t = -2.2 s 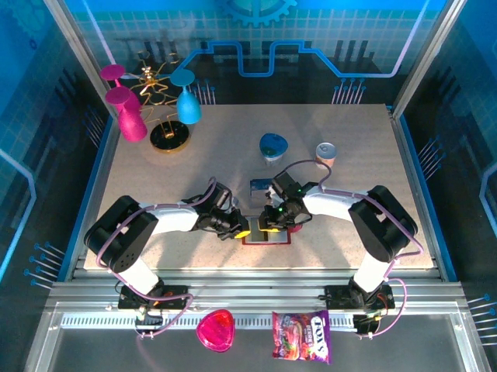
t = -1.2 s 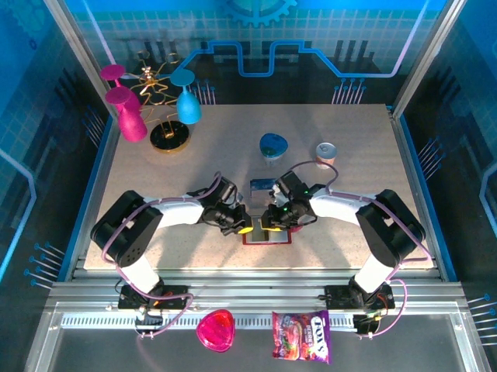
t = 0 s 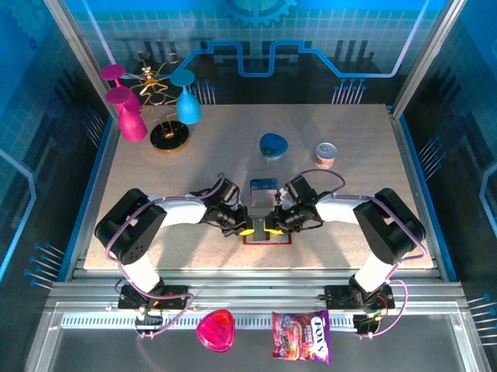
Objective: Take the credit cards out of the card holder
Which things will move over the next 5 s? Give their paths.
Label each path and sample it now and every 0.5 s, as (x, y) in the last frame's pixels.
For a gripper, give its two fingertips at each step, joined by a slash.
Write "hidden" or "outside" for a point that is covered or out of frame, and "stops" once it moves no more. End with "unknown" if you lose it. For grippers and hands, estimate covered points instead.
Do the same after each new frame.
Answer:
black credit card: (262, 229) (262, 229) (264, 228) (269, 228) (273, 227) stops
robot's right gripper: (265, 229)/(269, 230) (267, 228)/(269, 229) (268, 227)/(269, 227) (276, 227)/(277, 227) stops

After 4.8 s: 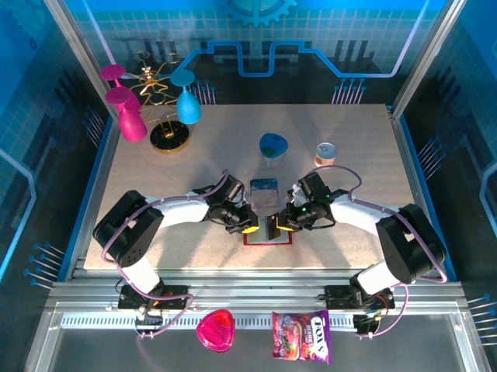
black credit card: (274, 227) (274, 224) (276, 219) (278, 221) (279, 221) (275, 209) (269, 193) (266, 181) (262, 170) (262, 174) (263, 175)
robot's left gripper: (256, 229)/(258, 228) (252, 226)/(255, 225) (249, 227)/(253, 224) (246, 225)/(251, 223) (243, 224)/(248, 222) (236, 222)/(241, 219) (229, 222)/(234, 219) (225, 221)/(230, 217) (222, 219)/(228, 215) stops
robot's right gripper: (278, 226)/(279, 226) (279, 226)/(279, 226) (282, 222)/(282, 222) (285, 218)/(285, 218) (284, 220)/(284, 220) (280, 211)/(280, 211) (272, 191)/(272, 191) (269, 175)/(269, 175) (265, 167)/(265, 167) (265, 172)/(265, 172) (266, 174)/(266, 174)

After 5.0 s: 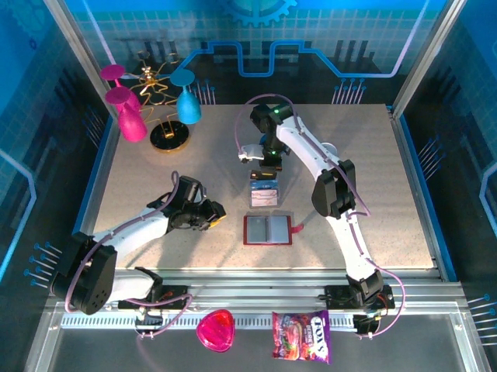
black credit card: (263, 175) (264, 173) (264, 171) (263, 169) (261, 166) (259, 165) (262, 168) (266, 173) (270, 178) stops
robot's right gripper: (266, 174)/(266, 174) (267, 173)/(267, 173) (267, 169)/(267, 169) (266, 166)/(266, 166) (264, 163)/(264, 163) (261, 162)/(261, 162) (266, 163)/(266, 163) (269, 170)/(269, 170) (272, 177)/(272, 177) (273, 175)/(273, 173) (274, 166)/(274, 166)

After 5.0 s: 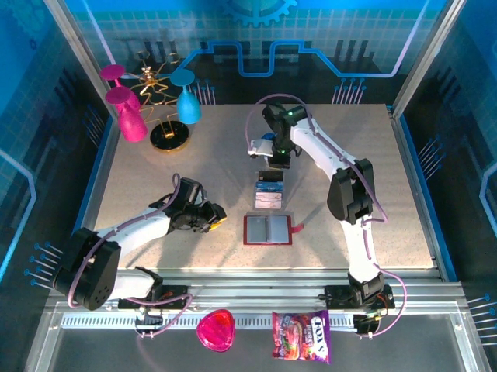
robot's left gripper: (220, 222)/(225, 218) (221, 222)/(226, 218) (221, 223)/(226, 218) (221, 223)/(226, 218) (222, 224)/(227, 219) (234, 226)/(239, 222) (240, 228)/(244, 225) (243, 231)/(245, 230) (244, 231)/(244, 230) (244, 231)/(245, 230) (247, 229)/(248, 229)
robot's right gripper: (274, 166)/(274, 166) (274, 168)/(274, 168) (273, 169)/(273, 169) (274, 172)/(274, 169) (274, 171)/(275, 165) (275, 169)/(279, 163) (266, 188)/(270, 187) (260, 205)/(262, 206) (252, 221)/(256, 222) (252, 231)/(256, 232) (253, 232)/(258, 232)

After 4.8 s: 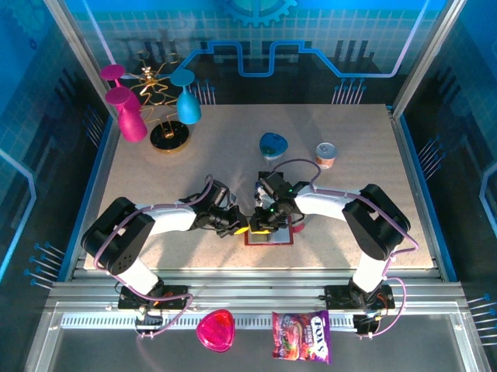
robot's left gripper: (247, 228)/(248, 228) (247, 231)/(248, 230) (247, 232)/(248, 232) (248, 232)/(249, 231) (247, 230)/(251, 228) (253, 231)/(259, 227) (258, 230)/(261, 228) (261, 226)/(266, 223) (274, 219)/(282, 214) (280, 225)/(289, 220) (279, 226)/(288, 220)
robot's right gripper: (253, 231)/(257, 232) (255, 232)/(260, 233) (256, 233)/(262, 233) (261, 232)/(267, 233) (263, 232)/(268, 234) (264, 231)/(268, 233) (264, 231)/(268, 233) (270, 221)/(274, 223) (289, 213)/(294, 215) (294, 214)/(299, 217) (292, 217)/(297, 220)

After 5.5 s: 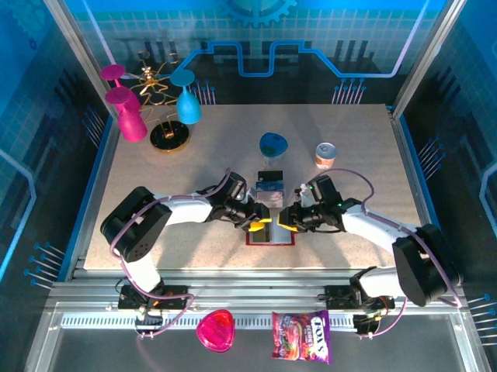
robot's left gripper: (263, 225)/(271, 220) (254, 226)/(258, 224) (250, 230)/(253, 228) (249, 231)/(252, 229) (249, 231)/(252, 229) (248, 232)/(251, 230) (254, 225)/(256, 224) (255, 229)/(256, 229) stops
robot's right gripper: (278, 222)/(283, 225) (265, 226)/(270, 228) (261, 227)/(266, 229) (261, 229)/(267, 232) (263, 229)/(269, 231) (265, 229)/(270, 231) (266, 225)/(272, 227) (268, 228)/(273, 230) stops

